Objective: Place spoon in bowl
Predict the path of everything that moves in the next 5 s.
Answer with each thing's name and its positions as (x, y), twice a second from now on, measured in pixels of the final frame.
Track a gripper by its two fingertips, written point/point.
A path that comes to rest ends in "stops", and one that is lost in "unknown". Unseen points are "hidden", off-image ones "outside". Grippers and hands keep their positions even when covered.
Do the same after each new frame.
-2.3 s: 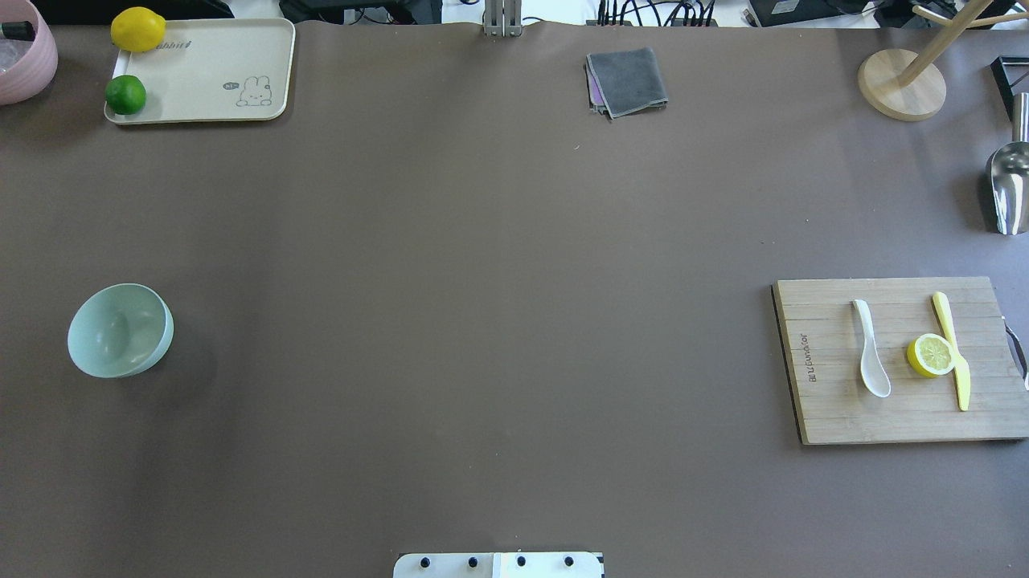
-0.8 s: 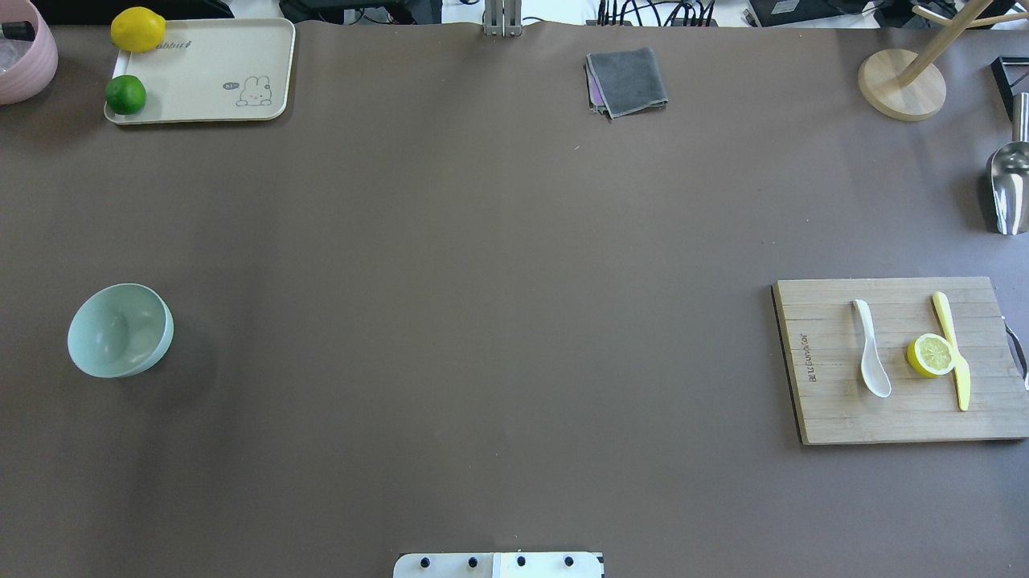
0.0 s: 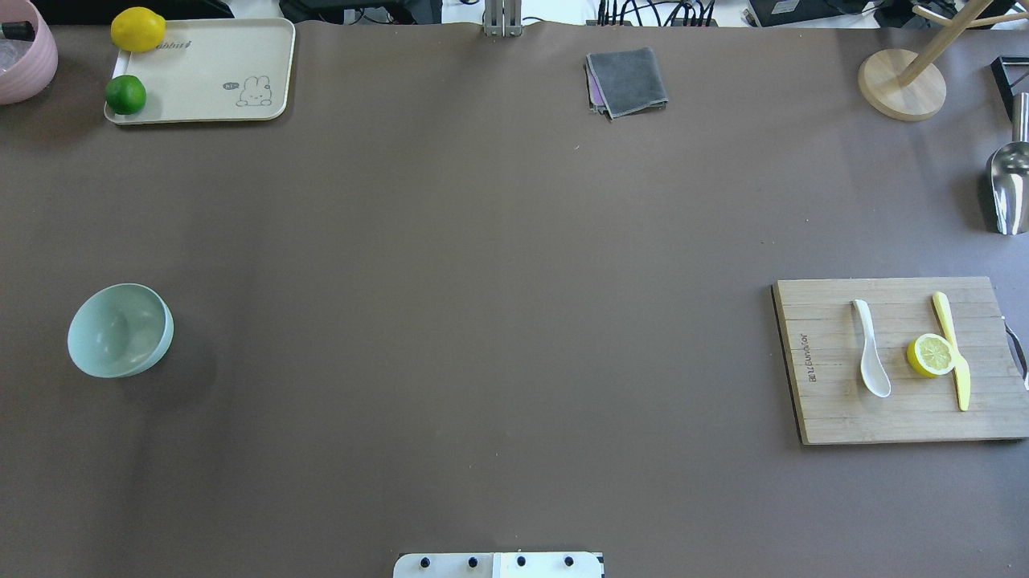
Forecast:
light green bowl: (121, 331) (121, 331) (121, 331) (121, 331) (121, 331) (124, 331) (127, 331) (130, 331) (168, 333) (302, 320) (438, 330)
robot's left gripper: outside outside outside outside outside (1, 295)/(58, 305) (54, 329)/(105, 343) (84, 341)/(101, 346) (121, 326)/(123, 326) (253, 308)/(256, 308) (411, 343)/(414, 343)
robot's right gripper: outside outside outside outside outside outside outside outside outside (1004, 277)/outside (934, 291)/(988, 293)

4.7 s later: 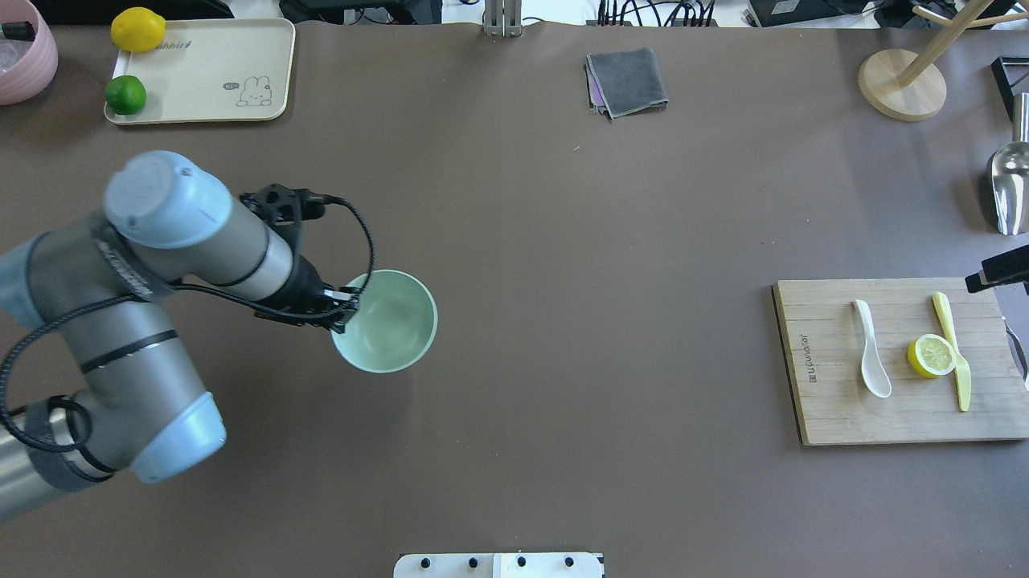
light green bowl: (384, 321) (487, 337) (497, 340) stops
white soup spoon: (871, 352) (871, 352) (871, 352) (871, 352) (871, 352) (871, 352) (871, 352) (871, 352) (873, 352) (869, 350) (854, 341)
robot's left gripper: (337, 324)/(339, 324) (445, 345)/(447, 344) (453, 347)/(455, 347) (451, 347)/(454, 347) (452, 347)/(459, 347) (432, 346)/(483, 343) (429, 345)/(481, 342) (428, 344)/(479, 341) (419, 345)/(471, 342) (417, 346)/(469, 343) (376, 337)/(430, 335)
robot's right gripper: (969, 285)/(1023, 287) (905, 298)/(959, 300) (881, 312)/(934, 312) (863, 315)/(915, 314) (851, 316)/(900, 316) (852, 324)/(892, 326) (852, 330)/(889, 332) (853, 335)/(882, 336) (854, 337)/(879, 338) (860, 338)/(870, 338) (841, 324)/(851, 324)

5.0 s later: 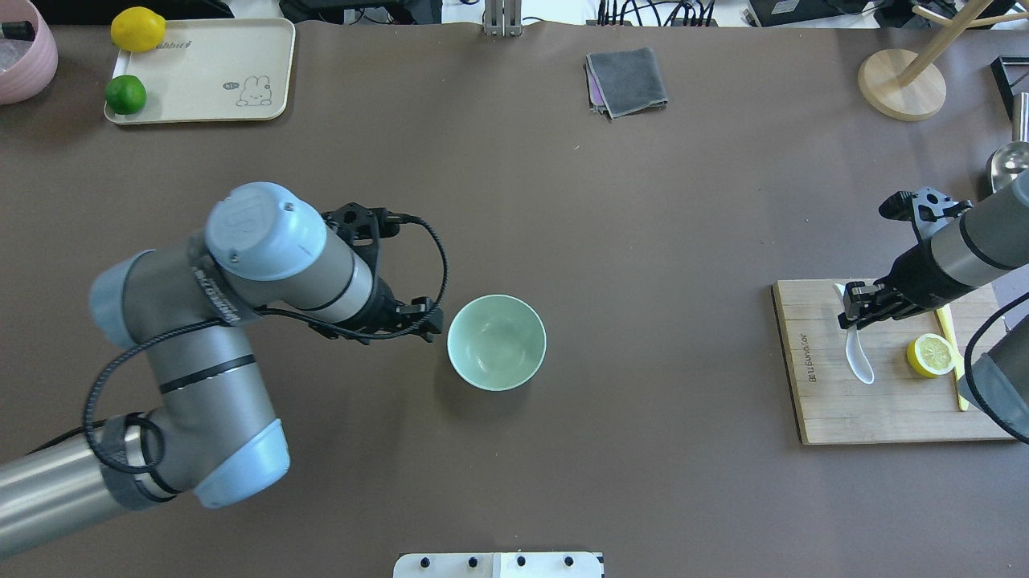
white soup spoon: (854, 340) (738, 319) (598, 324) (520, 339) (505, 342) (511, 329) stops
robot's left gripper: (374, 337)/(428, 335) (228, 304)/(289, 315) (93, 275)/(155, 294) (42, 264)/(104, 286) (44, 263)/(106, 285) (49, 262)/(110, 284) (3, 272)/(61, 289) outside outside outside outside
robot's right gripper: (840, 323)/(850, 324) (731, 296)/(741, 298) (597, 297)/(608, 301) (527, 313)/(538, 319) (511, 318)/(523, 325) (531, 288)/(578, 315) (724, 235)/(790, 252) (949, 206)/(1021, 205) outside outside outside

